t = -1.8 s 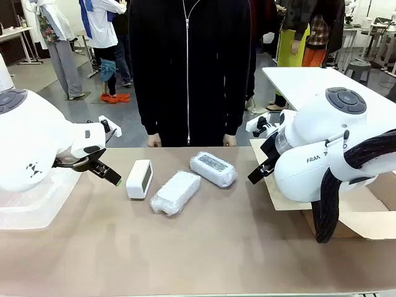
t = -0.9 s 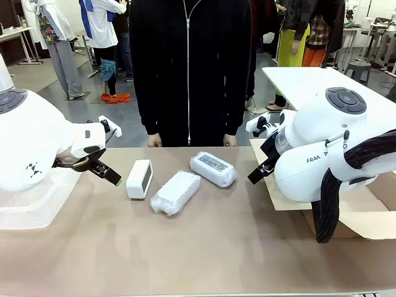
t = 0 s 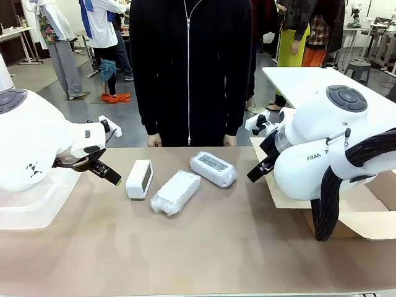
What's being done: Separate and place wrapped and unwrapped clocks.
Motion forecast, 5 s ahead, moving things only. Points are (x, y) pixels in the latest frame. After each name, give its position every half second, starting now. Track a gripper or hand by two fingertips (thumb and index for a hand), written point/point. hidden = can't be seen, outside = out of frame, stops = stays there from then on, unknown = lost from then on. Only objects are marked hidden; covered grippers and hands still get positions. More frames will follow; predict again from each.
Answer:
hand on the left: (160, 147)/(155, 148) (160, 147)/(155, 148) (161, 147)/(156, 148) (161, 147)/(156, 148) (161, 147)/(156, 147) (159, 138)/(154, 137) (155, 106)/(148, 108) (158, 127)/(143, 138) (161, 131)/(144, 144) (163, 130)/(146, 143) (165, 129)/(149, 142)
robot's left gripper: (119, 183)/(98, 170) (108, 155)/(90, 142) (76, 158)/(68, 143) (66, 158)/(61, 141) (66, 158)/(60, 141) (66, 158)/(60, 140) (66, 158)/(60, 140) (66, 157)/(60, 140) (66, 157)/(60, 140) (73, 152)/(63, 138) (113, 149)/(80, 146)
robot's right gripper: (272, 163)/(252, 177) (274, 126)/(256, 143) (277, 124)/(268, 142) (275, 130)/(269, 151) stops

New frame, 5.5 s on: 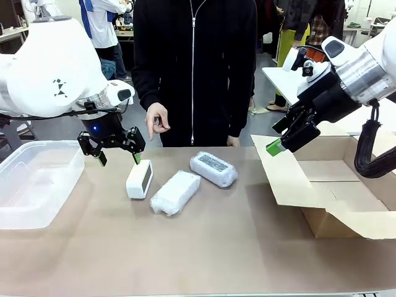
white unwrapped digital clock: (139, 179) (139, 179) (139, 179) (139, 179) (139, 179) (139, 179) (139, 179) (140, 179) (137, 166) (123, 145) (112, 145)
hand on the left: (168, 127)/(151, 140) (168, 127)/(151, 139) (167, 128)/(152, 139) (167, 129)/(152, 140) (167, 129)/(151, 141) (166, 130)/(150, 142) (166, 130)/(150, 142) (165, 118)/(154, 125) (162, 119)/(156, 121) (158, 142)/(153, 143) (160, 146)/(155, 147)
robot's left gripper: (138, 161)/(106, 163) (135, 162)/(102, 164) (150, 163)/(121, 166) (151, 169)/(123, 171) (154, 172)/(127, 174) (154, 176)/(128, 177) (151, 178)/(132, 179) (144, 182)/(138, 182) (149, 170)/(135, 171) (126, 141)/(108, 141) (123, 148)/(104, 147)

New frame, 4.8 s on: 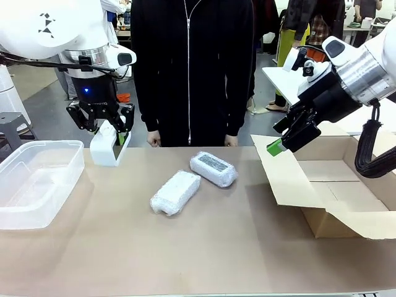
white unwrapped digital clock: (110, 142) (112, 144) (111, 143) (111, 143) (89, 135) (35, 134) (42, 158) (41, 169) (41, 179) (40, 183) (40, 183)
robot's left gripper: (121, 145)/(102, 144) (122, 145)/(103, 144) (122, 145)/(103, 144) (122, 145)/(103, 144) (103, 139)/(83, 138) (37, 135)/(17, 135) (52, 159)/(36, 158) (51, 175)/(35, 174) (50, 177)/(29, 176) (52, 165)/(21, 164) (27, 134)/outside

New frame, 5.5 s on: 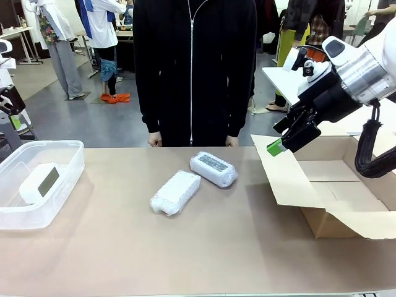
hand on the left: (161, 146)/(156, 147) (160, 146)/(155, 147) (161, 146)/(156, 147) (161, 146)/(156, 147) (160, 146)/(156, 147) (160, 146)/(155, 147) (162, 142)/(156, 143) (172, 123)/(165, 127) (189, 110)/(187, 124) (198, 106)/(197, 124) (200, 107)/(199, 126)
robot's left gripper: (17, 129)/outside (17, 129)/outside (17, 129)/outside (30, 122)/outside (83, 114)/(67, 109) (108, 144)/(102, 127) (106, 151)/(102, 134) stops

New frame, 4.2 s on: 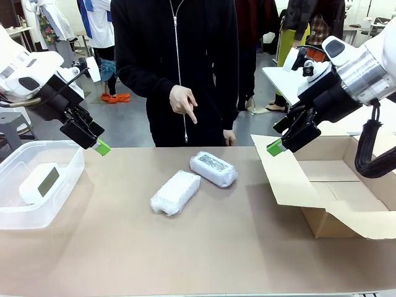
robot's right gripper: (277, 131)/(270, 151) (277, 131)/(270, 151) (277, 131)/(270, 151) (250, 132)/(238, 148) (219, 145)/(207, 160) (221, 150)/(210, 166) (218, 157)/(208, 170) (219, 153)/(209, 166) (223, 154)/(212, 167) (221, 158)/(211, 170) (220, 160)/(209, 172)

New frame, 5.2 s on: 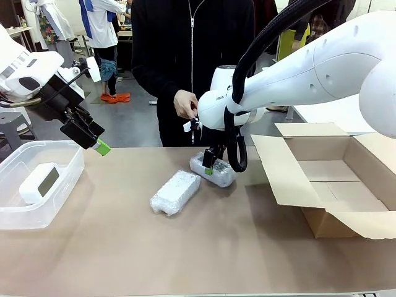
bubble-wrapped clock with dark display: (213, 169) (213, 169) (213, 169) (213, 169) (213, 169) (214, 163) (216, 149) (215, 113) (215, 116) (215, 115) (236, 99)
hand on the left: (200, 110)/(198, 128) (199, 110)/(197, 128) (199, 110)/(196, 128) (198, 110)/(196, 128) (198, 110)/(196, 128) (197, 106)/(194, 121) (194, 95)/(189, 103) (173, 117)/(166, 121) (161, 144)/(157, 145) stops
robot's right gripper: (220, 161)/(209, 173) (220, 161)/(209, 173) (220, 160)/(209, 173) (220, 159)/(209, 172) (219, 161)/(209, 174) (217, 165)/(211, 173) (220, 150)/(212, 161) (221, 106)/(211, 118) (221, 110)/(211, 121) (221, 108)/(211, 120) (229, 101)/(217, 112)

